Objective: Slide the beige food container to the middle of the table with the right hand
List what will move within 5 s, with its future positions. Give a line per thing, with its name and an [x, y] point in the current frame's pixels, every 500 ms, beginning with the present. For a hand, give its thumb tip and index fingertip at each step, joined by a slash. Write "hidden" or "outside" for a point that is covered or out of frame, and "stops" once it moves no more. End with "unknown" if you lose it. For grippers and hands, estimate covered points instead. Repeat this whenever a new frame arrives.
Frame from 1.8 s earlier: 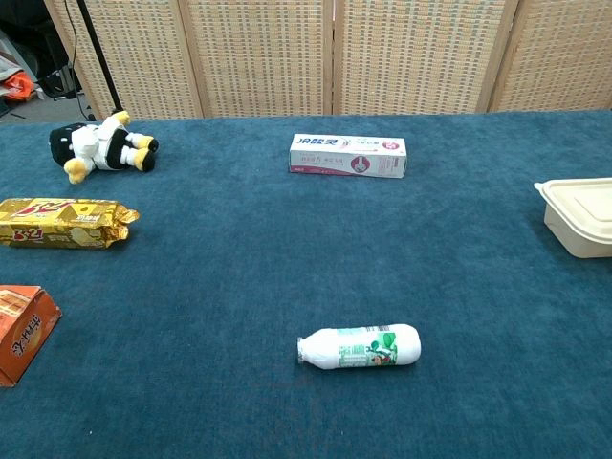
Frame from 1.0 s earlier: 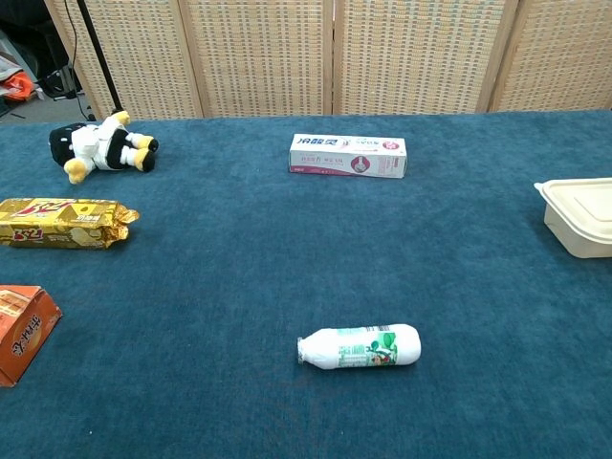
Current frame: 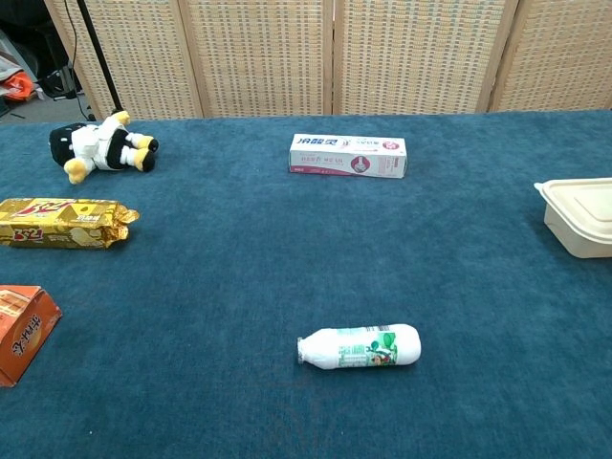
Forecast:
beige food container: [608, 216] [608, 216] [608, 216] [608, 216] [608, 216] [606, 217] [597, 221] [582, 225] [565, 225] [547, 230] [539, 233]

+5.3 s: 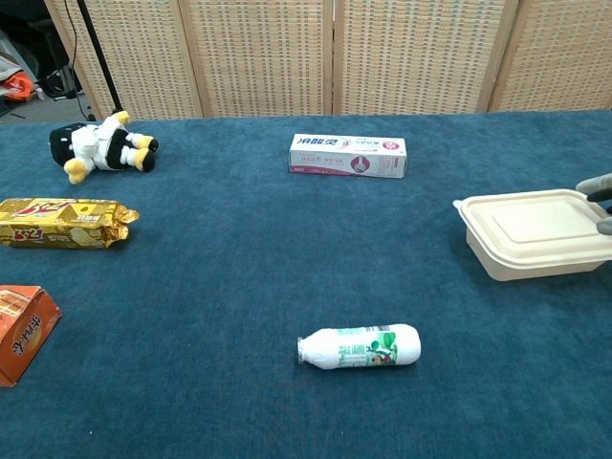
beige food container: [539, 233] [525, 226] [495, 230] [467, 237] [433, 240] [410, 244] [389, 249] [376, 253] [370, 258] stops
five-fingered robot hand: [600, 227]/[579, 187] [584, 242]/[564, 199] [551, 248]/[532, 201] [527, 251]/[509, 201] [492, 263]/[476, 209] [467, 269]/[452, 213] [444, 277]/[432, 218] [440, 277]/[427, 216] [447, 273]/[432, 210] [543, 241]/[515, 174] outside

